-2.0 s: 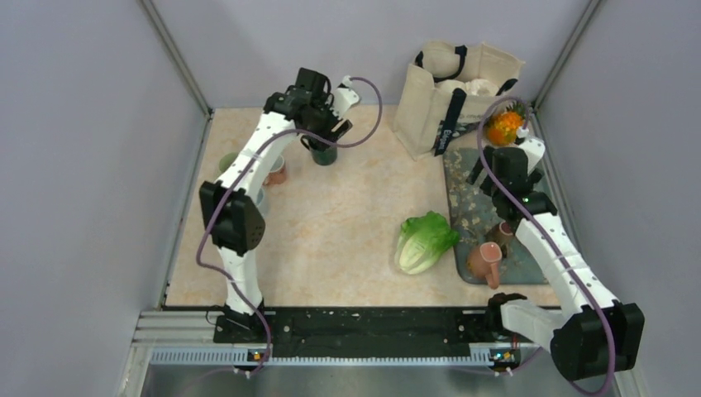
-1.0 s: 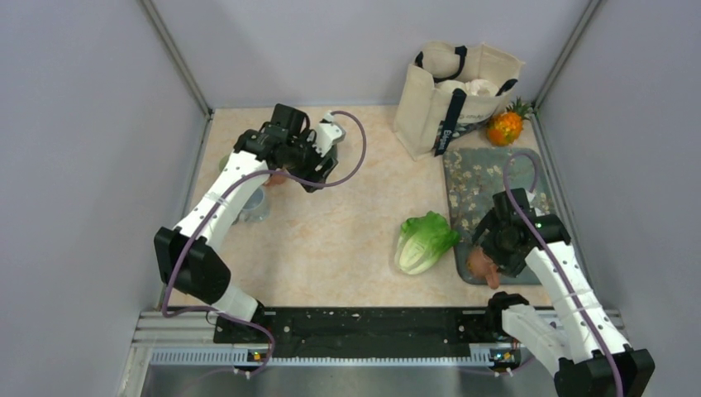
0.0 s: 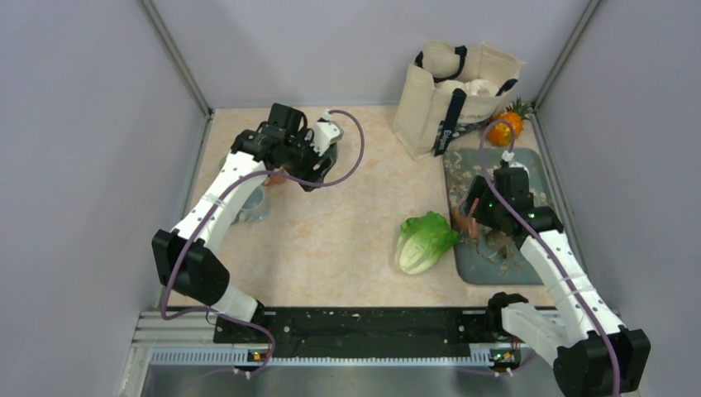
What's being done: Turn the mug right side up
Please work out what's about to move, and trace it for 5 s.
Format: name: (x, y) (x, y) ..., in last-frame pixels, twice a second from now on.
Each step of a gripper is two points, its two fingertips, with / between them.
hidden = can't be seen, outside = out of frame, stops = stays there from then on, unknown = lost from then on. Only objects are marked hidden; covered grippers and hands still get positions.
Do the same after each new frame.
salmon pink flowered mug: (468, 218) (469, 215) (466, 197) (421, 137) (385, 129) (368, 132) (333, 152) (291, 190) (286, 194) stops
small brown mug: (497, 241) (497, 241) (497, 241) (497, 241) (497, 241) (497, 241) (497, 241) (497, 241) (497, 241) (497, 239) (480, 221)
robot's left gripper: (306, 167)/(321, 184) (307, 167)/(322, 185) (310, 168)/(324, 186) (329, 147)/(340, 160) (354, 134)/(361, 141) (363, 137)/(363, 137) (324, 164)/(325, 164) (294, 204)/(295, 205) (293, 197)/(303, 209) (298, 178)/(311, 192) (299, 183)/(311, 197)
robot's right gripper: (462, 208)/(486, 218) (466, 220)/(485, 224) (475, 216)/(479, 216) (415, 149)/(417, 150) (380, 149)/(380, 149) (365, 152)/(365, 152) (364, 177)/(386, 177) (395, 180)/(427, 178) (465, 204)/(502, 211) (490, 217)/(518, 236) (468, 189)/(488, 207)

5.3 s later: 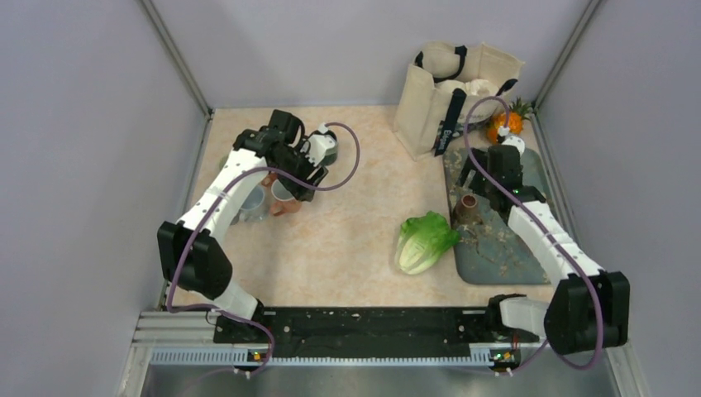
small brown mug: (468, 208) (468, 208) hidden hidden hidden (416, 147) (372, 153) (357, 146) (326, 151) (311, 161) (314, 170)
robot's left gripper: (299, 185)/(312, 199) (298, 183)/(311, 198) (298, 180)/(310, 196) (298, 181)/(310, 196) (303, 171)/(318, 188) (339, 150)/(349, 164) (352, 150)/(359, 159) (360, 155)/(360, 156) (322, 157)/(324, 158) (312, 166)/(314, 168) (317, 183)/(318, 184)
robot's right gripper: (461, 176)/(490, 185) (469, 206)/(493, 190) (468, 228)/(480, 218) (476, 212)/(477, 211) (480, 188)/(481, 188) (396, 160)/(397, 159) (361, 168)/(362, 168) (351, 164)/(352, 162) (362, 187)/(385, 174) (422, 171)/(454, 172) (456, 173)/(490, 180)

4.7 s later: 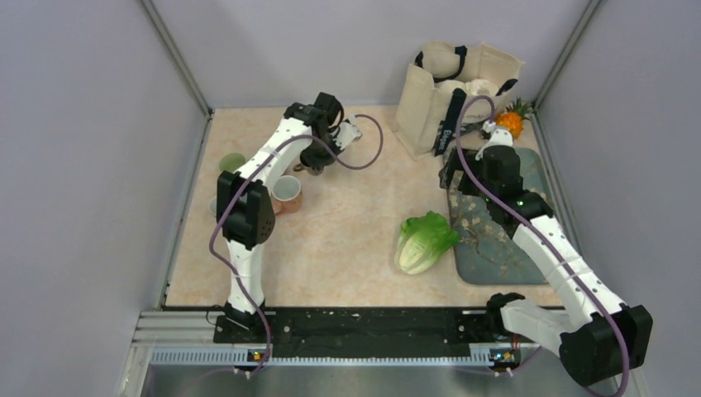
lilac mug with dark handle: hidden hidden hidden (544, 231) (518, 227) (469, 208) (471, 205) (473, 204) (475, 192) (459, 152) (419, 145)
robot's left gripper: (316, 171)/(317, 173) (316, 183)/(317, 185) (313, 169)/(323, 184) (310, 174)/(321, 191) (310, 175)/(322, 192) (309, 174)/(321, 192) (311, 176)/(322, 194) (311, 176)/(322, 193) (317, 178)/(329, 196) (360, 156)/(373, 171) (391, 147)/(399, 154)
robot's right gripper: (442, 172)/(474, 177) (467, 173)/(502, 181) (517, 184)/(549, 203) (567, 207)/(584, 238) (528, 202)/(541, 231) (474, 197)/(502, 212) (466, 222)/(489, 228) (472, 217)/(484, 219) (482, 209)/(484, 210) (448, 166)/(450, 166) (411, 165)/(411, 165)

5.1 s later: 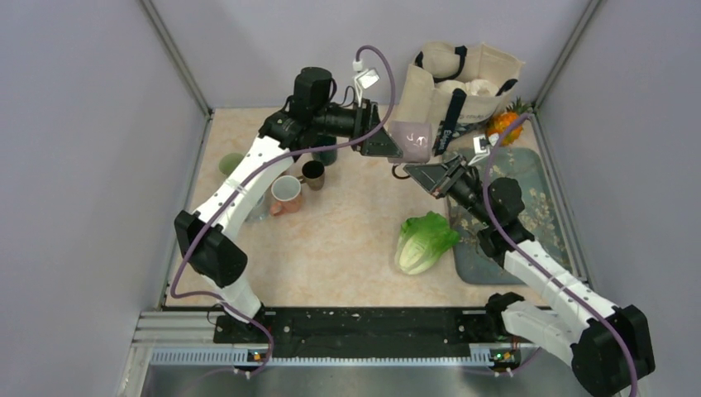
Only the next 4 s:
lilac mug with dark handle: (409, 144) (400, 144) hidden hidden hidden hidden hidden (202, 188) (200, 188)
robot's left gripper: (396, 147)/(403, 153) (398, 151)/(398, 152) (341, 142)/(342, 143) (222, 136)/(224, 137) (188, 186)/(190, 187) (209, 197)/(210, 198) (209, 195)/(218, 199) (222, 151)/(232, 156) (260, 181)/(279, 187)
robot's right gripper: (406, 166)/(406, 166) (392, 165)/(398, 168) (397, 183)/(419, 184) (405, 189)/(431, 187) (406, 193)/(432, 189) (407, 195)/(434, 192) (411, 193)/(438, 190) (436, 190)/(470, 190) (464, 207)/(498, 212)

